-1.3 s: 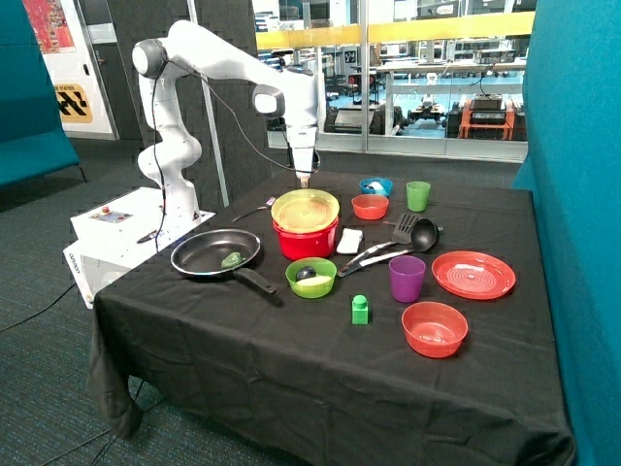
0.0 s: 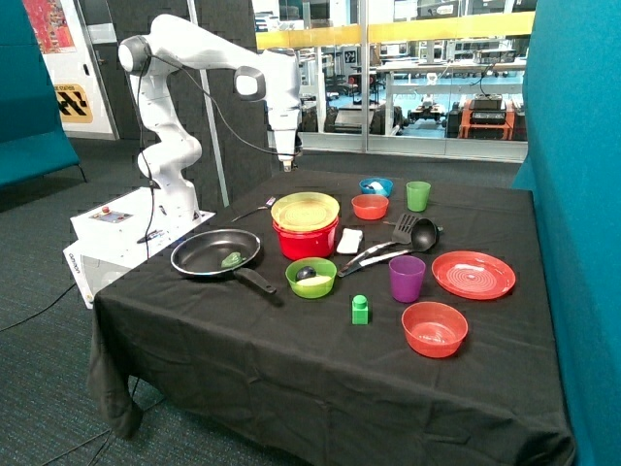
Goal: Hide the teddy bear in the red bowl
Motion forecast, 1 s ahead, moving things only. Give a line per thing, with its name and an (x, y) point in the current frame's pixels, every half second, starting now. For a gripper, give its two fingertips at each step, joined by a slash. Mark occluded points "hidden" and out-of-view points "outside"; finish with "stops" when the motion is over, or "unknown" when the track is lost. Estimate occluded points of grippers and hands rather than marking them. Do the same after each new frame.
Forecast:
gripper: (288, 170)/(289, 164) (277, 167)/(279, 161) (271, 167)/(274, 161)

